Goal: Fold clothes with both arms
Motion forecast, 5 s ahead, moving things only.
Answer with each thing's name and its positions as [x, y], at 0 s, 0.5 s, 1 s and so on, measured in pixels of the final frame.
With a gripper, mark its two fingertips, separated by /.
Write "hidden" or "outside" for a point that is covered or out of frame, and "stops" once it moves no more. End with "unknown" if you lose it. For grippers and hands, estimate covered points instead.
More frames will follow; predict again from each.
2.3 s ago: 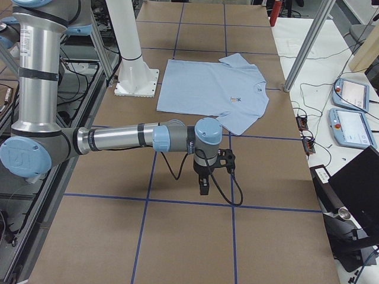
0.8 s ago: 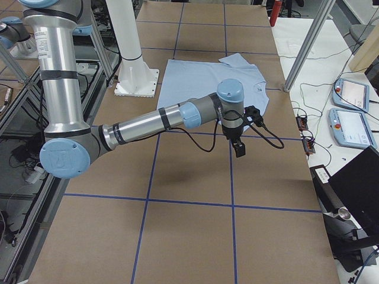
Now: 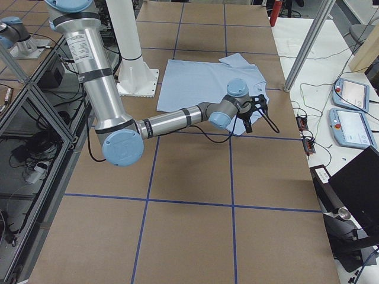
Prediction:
robot's right gripper: [246, 117]/[249, 131] [241, 122]/[243, 133] [239, 131]/[241, 140] [239, 132]/[241, 140] [239, 130]/[240, 137] [238, 130]/[239, 135] [240, 126]/[240, 126] [242, 104]/[242, 104] [242, 90]/[242, 90] [239, 90]/[239, 90] [247, 77]/[247, 85]

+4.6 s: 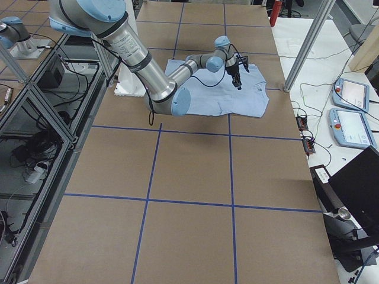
robot's left gripper: outside outside [238, 4]/[237, 7] [241, 27]/[241, 30] [239, 48]/[240, 50] [239, 52]/[239, 55] [238, 52]/[239, 55] [238, 53]/[239, 56] stops
robot's right gripper: [240, 87]/[240, 90] [250, 74]/[252, 84] [259, 87]/[265, 100] [263, 107]/[271, 123] [263, 110]/[271, 126] stops

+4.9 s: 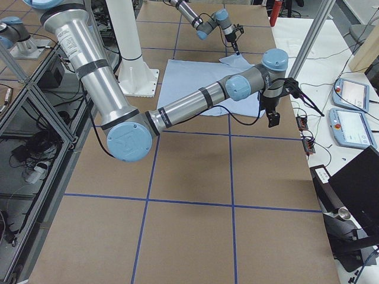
robot's left gripper: [238, 55]/[238, 56] [240, 56]/[240, 56] [238, 63]/[238, 63] [238, 68]/[238, 68] [236, 69]/[237, 71] [228, 59]/[229, 65] [219, 54]/[218, 58] [199, 49]/[198, 52] [181, 56]/[181, 60] [175, 59]/[175, 62] [173, 59]/[173, 63]
robot's right gripper: [262, 111]/[271, 126] [262, 110]/[270, 126] [262, 110]/[270, 125] [262, 110]/[270, 125] [261, 110]/[269, 125] [251, 104]/[258, 119] [224, 86]/[226, 99] [189, 79]/[186, 91] [170, 83]/[167, 95] [166, 85]/[163, 98] [166, 85]/[163, 98]

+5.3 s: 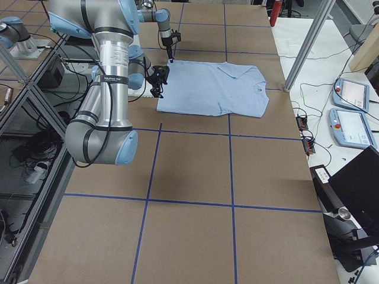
robot's left gripper: [172, 60]/[172, 64] [171, 61]/[171, 64] [171, 63]/[171, 64] [171, 63]/[171, 63] [171, 62]/[171, 62] [171, 61]/[171, 61] [171, 61]/[171, 61] [171, 61]/[171, 61] [170, 61]/[170, 61] [170, 60]/[170, 60] [166, 48]/[166, 48]
robot's right gripper: [166, 85]/[162, 98] [166, 85]/[162, 98] [166, 86]/[162, 98] [165, 90]/[161, 100] [162, 101]/[159, 106] [160, 105]/[157, 112] [160, 104]/[157, 110] [160, 106]/[157, 111] [161, 108]/[159, 111] [161, 109]/[161, 110] [159, 93]/[159, 93]

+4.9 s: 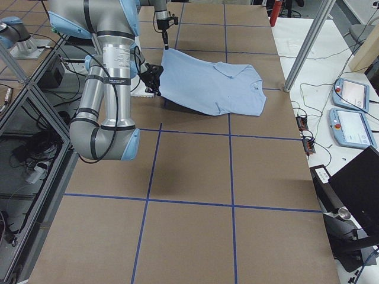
light blue T-shirt: [210, 85] [197, 78] [205, 79] [209, 81] [212, 82] [215, 83] stops
robot's left gripper: [168, 52]/[168, 52] [162, 29]/[162, 29] [187, 28]/[187, 28] [212, 31]/[212, 31] [226, 44]/[226, 44] [232, 54]/[232, 54] [233, 57]/[233, 57] [230, 52]/[230, 57] [209, 51]/[207, 57] [198, 57]/[197, 62] [197, 58]/[197, 62]
robot's right gripper: [160, 97]/[160, 97] [159, 81]/[159, 81] [182, 73]/[181, 73] [209, 79]/[208, 79] [226, 89]/[226, 89] [232, 98]/[232, 98] [233, 102]/[233, 102] [236, 95]/[234, 102] [236, 91]/[234, 101] stops

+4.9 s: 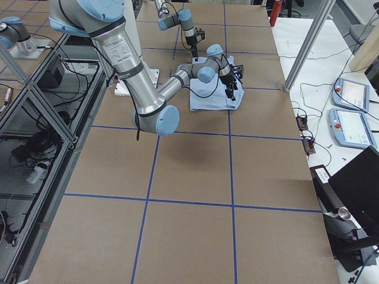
light blue T-shirt: [216, 83] [216, 83] [216, 83] [216, 83] [216, 81] [219, 77] [228, 71] [238, 67] stops
robot's left gripper: [197, 58]/[197, 62] [196, 58]/[196, 62] [196, 59]/[195, 62] [195, 60]/[195, 62] [198, 59]/[198, 59] [219, 49]/[219, 49] [246, 48]/[246, 48] [258, 41]/[257, 42] [253, 38]/[250, 44] stops
robot's right gripper: [236, 91]/[234, 100] [236, 91]/[234, 101] [236, 91]/[234, 101] [236, 91]/[234, 101] [236, 91]/[234, 101] [236, 91]/[234, 101] [236, 89]/[234, 99] [233, 84]/[231, 94] [234, 73]/[231, 83] [234, 75]/[231, 83] [232, 79]/[229, 85]

